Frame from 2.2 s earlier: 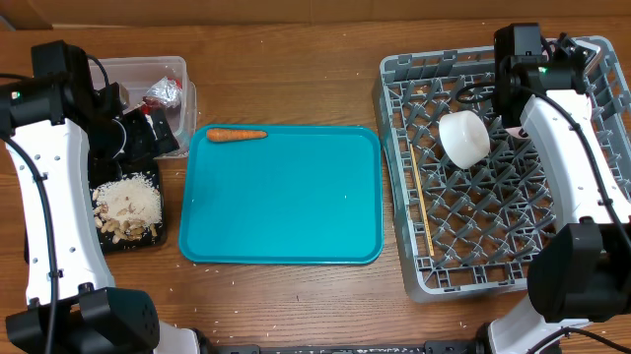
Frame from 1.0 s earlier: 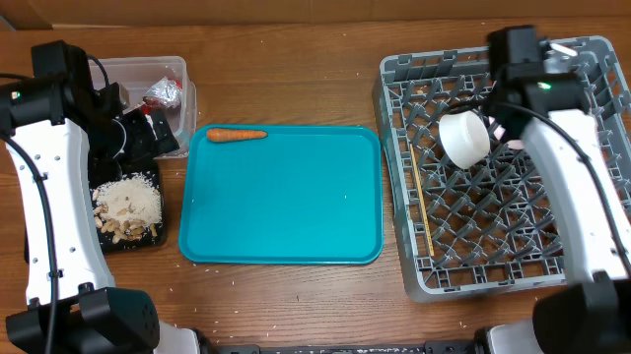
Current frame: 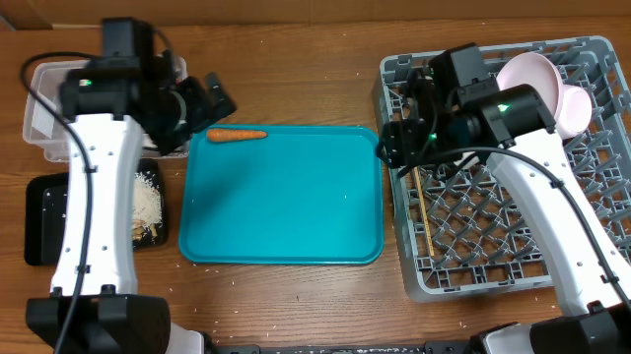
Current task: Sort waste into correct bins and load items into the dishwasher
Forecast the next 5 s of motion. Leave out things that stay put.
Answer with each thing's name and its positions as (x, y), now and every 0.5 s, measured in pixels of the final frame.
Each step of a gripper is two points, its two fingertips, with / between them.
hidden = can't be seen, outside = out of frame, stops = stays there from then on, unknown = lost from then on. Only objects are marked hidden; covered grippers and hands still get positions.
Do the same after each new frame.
robot's left gripper: (191, 135)/(234, 106) (219, 152)/(242, 107) (234, 171)/(248, 131) (234, 171)/(247, 138) (232, 166)/(236, 158) (229, 170)/(229, 170) (223, 160)/(226, 156) (221, 162)/(231, 151) (224, 153)/(234, 142) (219, 139)/(238, 118) (221, 138)/(240, 117)
robot's right gripper: (379, 153)/(413, 151) (406, 159)/(440, 161) (406, 161)/(441, 163) (406, 161)/(441, 163) (406, 161)/(441, 163) (406, 161)/(441, 163) (406, 161)/(441, 163) (408, 160)/(445, 162) (409, 159)/(447, 161) stops

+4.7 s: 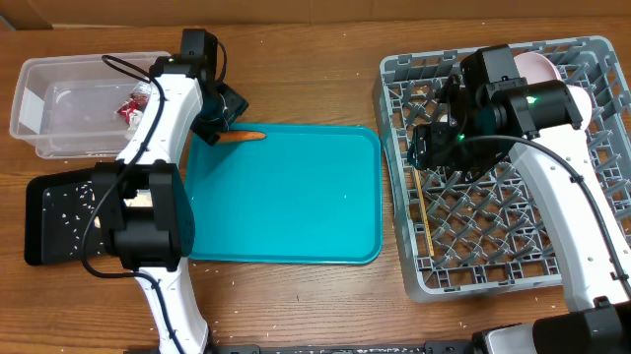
orange carrot: (236, 136) (236, 136) (234, 140) (229, 155) (222, 173) (208, 186) (166, 181) (124, 198) (104, 219) (103, 222) (102, 231)
robot's left gripper: (219, 135)/(238, 114) (221, 143)/(241, 122) (221, 149)/(238, 133) (223, 157)/(231, 149) (222, 181)/(226, 178) (216, 195)/(221, 193) (184, 179)/(190, 176) (103, 194)/(107, 189) (101, 225)/(103, 220) (103, 226)/(106, 218) (99, 238)/(112, 208)

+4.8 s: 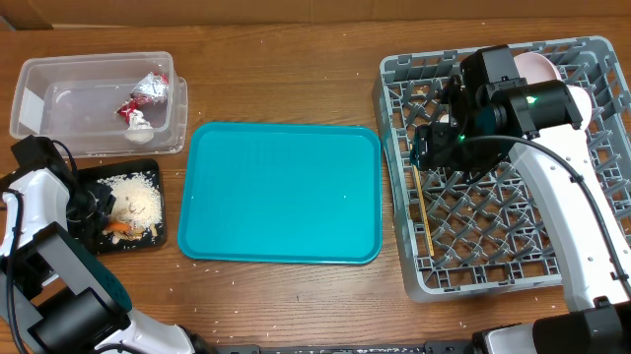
orange carrot: (103, 227) (101, 237) (100, 247) stops
robot's left gripper: (102, 230)/(108, 216) (105, 236)/(127, 195) (196, 198)/(248, 195) (171, 218)/(230, 215) (149, 264)/(212, 264) (151, 274)/(213, 273) stops
robot's right gripper: (413, 160)/(453, 161) (411, 157)/(454, 159) (405, 143)/(453, 145) (432, 155)/(486, 154) (451, 197)/(508, 192) (454, 199)/(512, 195) (453, 209)/(509, 196) (452, 195)/(507, 186) (441, 204)/(491, 195) stops

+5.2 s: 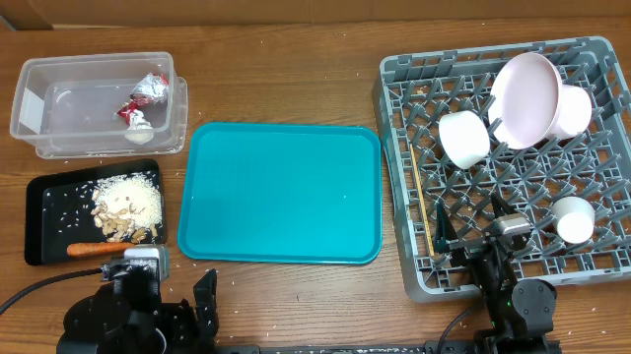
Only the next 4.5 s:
robot's left gripper: (151, 274)/(213, 273) (144, 250)/(206, 245) (158, 207)/(213, 203) (170, 208)/(223, 208) stops

